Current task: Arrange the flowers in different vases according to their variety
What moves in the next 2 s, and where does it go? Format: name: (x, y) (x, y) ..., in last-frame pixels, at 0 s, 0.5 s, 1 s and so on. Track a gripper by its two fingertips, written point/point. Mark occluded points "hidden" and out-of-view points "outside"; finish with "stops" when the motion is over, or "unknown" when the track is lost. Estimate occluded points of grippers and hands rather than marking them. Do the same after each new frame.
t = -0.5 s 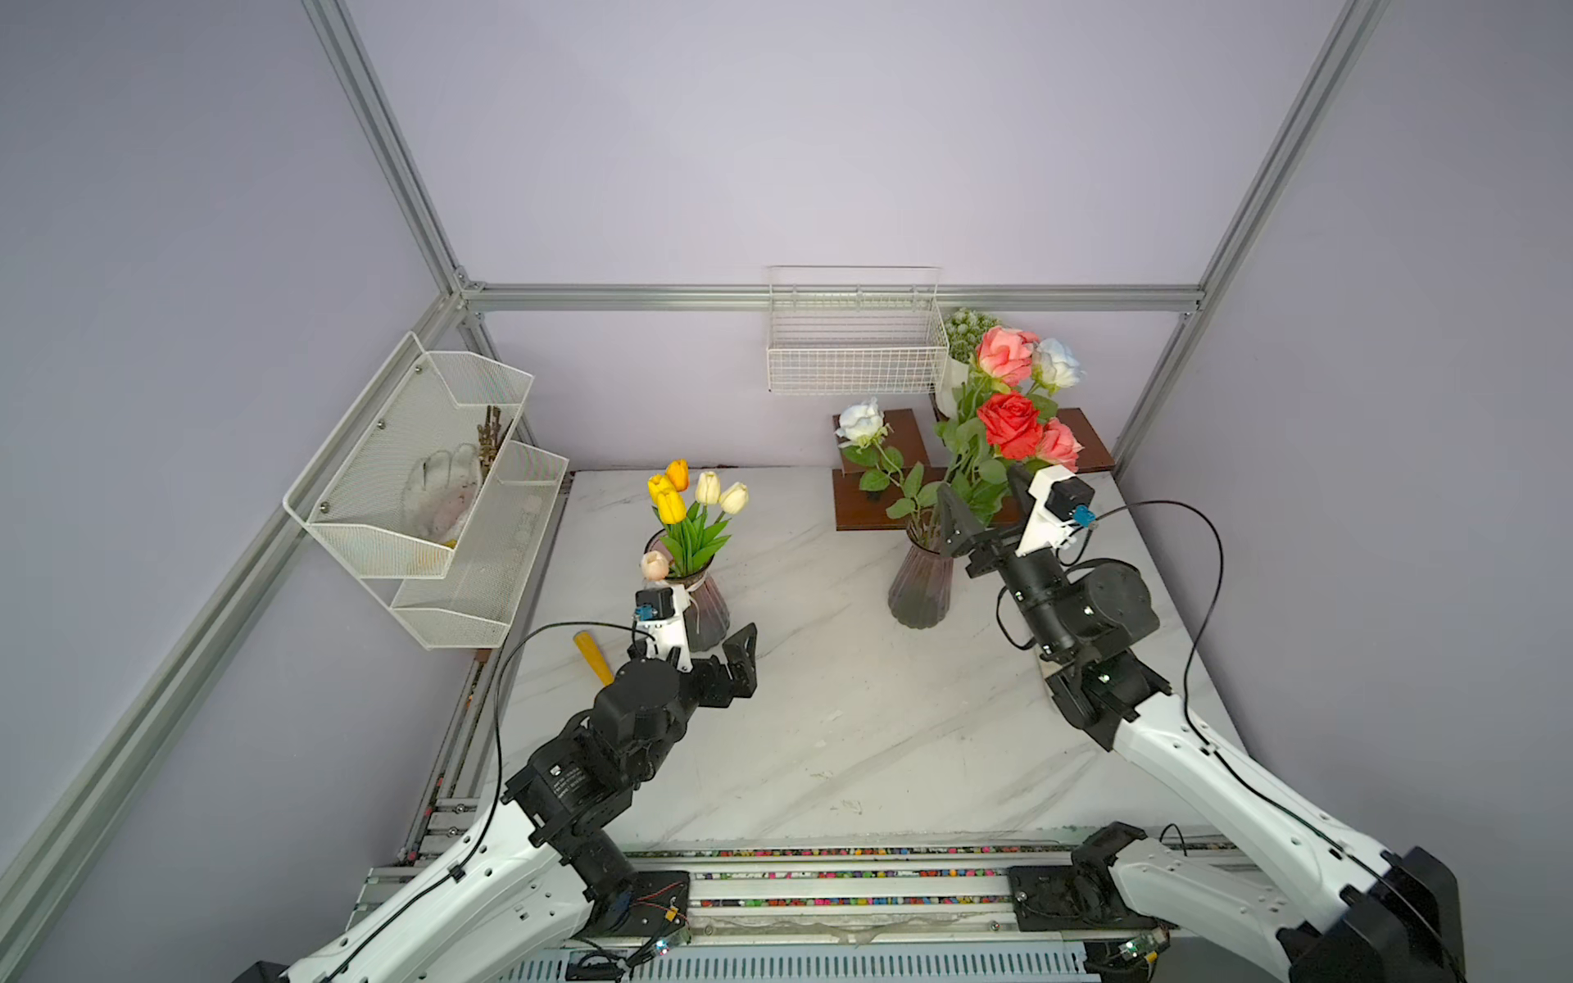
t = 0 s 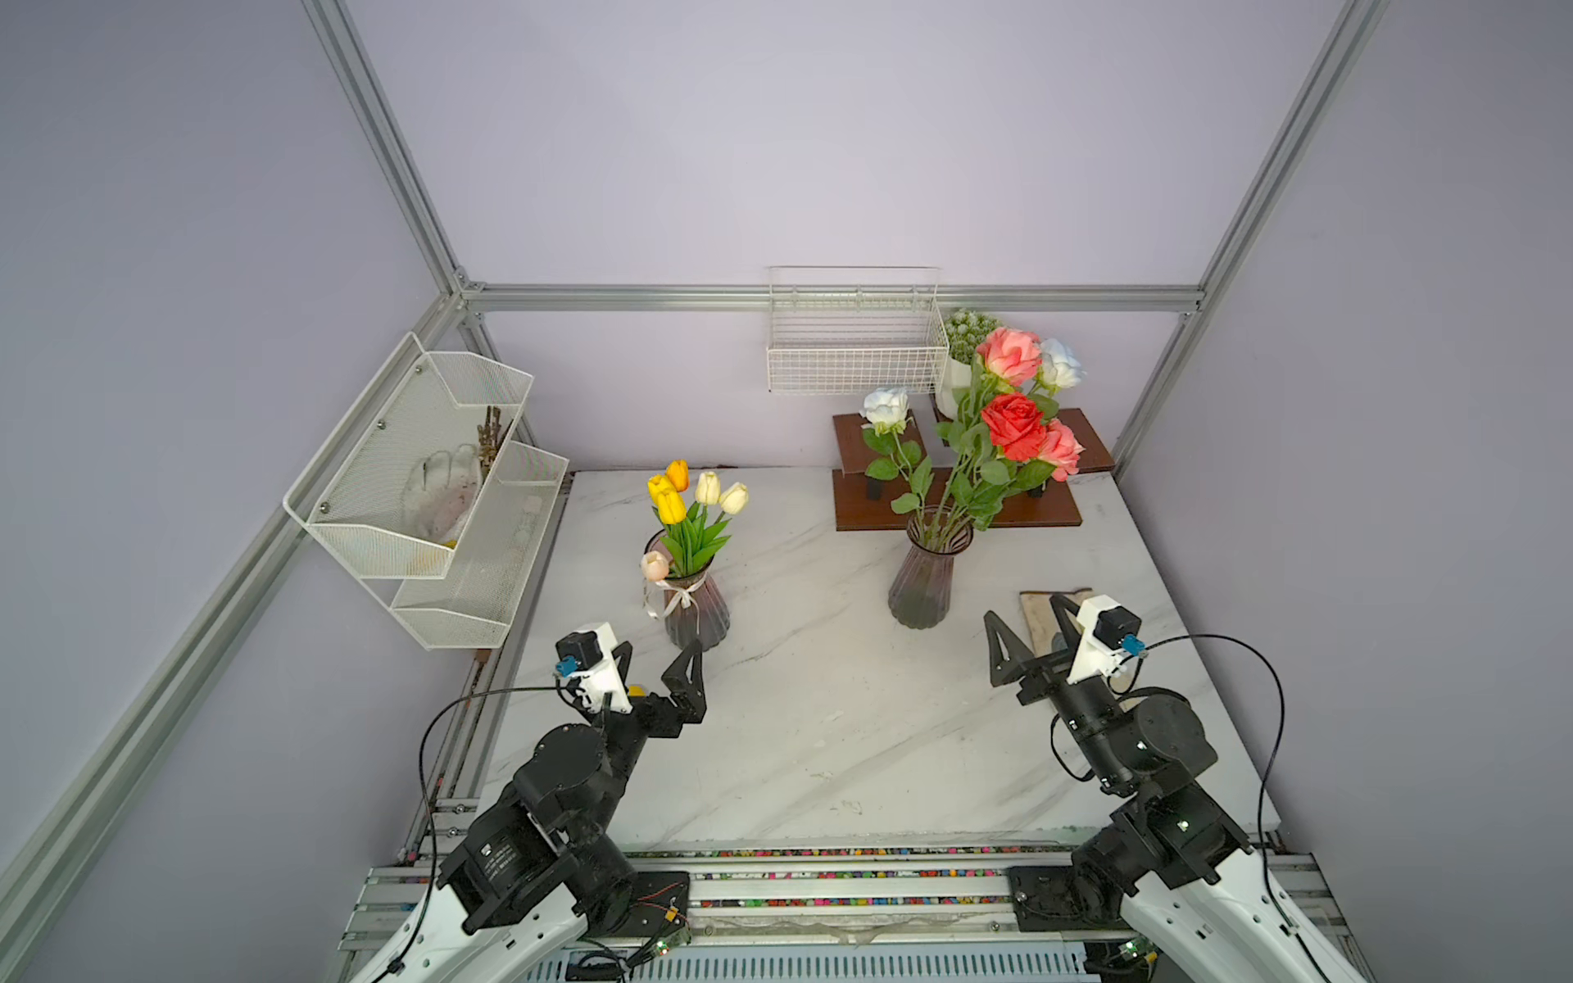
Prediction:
robot's left gripper: (634, 644)/(701, 642) (555, 676)/(617, 642) (562, 651)/(625, 631) (601, 618)/(660, 612) (601, 607)/(661, 604)
robot's right gripper: (986, 613)/(1049, 596) (993, 613)/(1057, 617) (1027, 601)/(1089, 616) (1007, 584)/(1067, 591) (1000, 582)/(1061, 586)

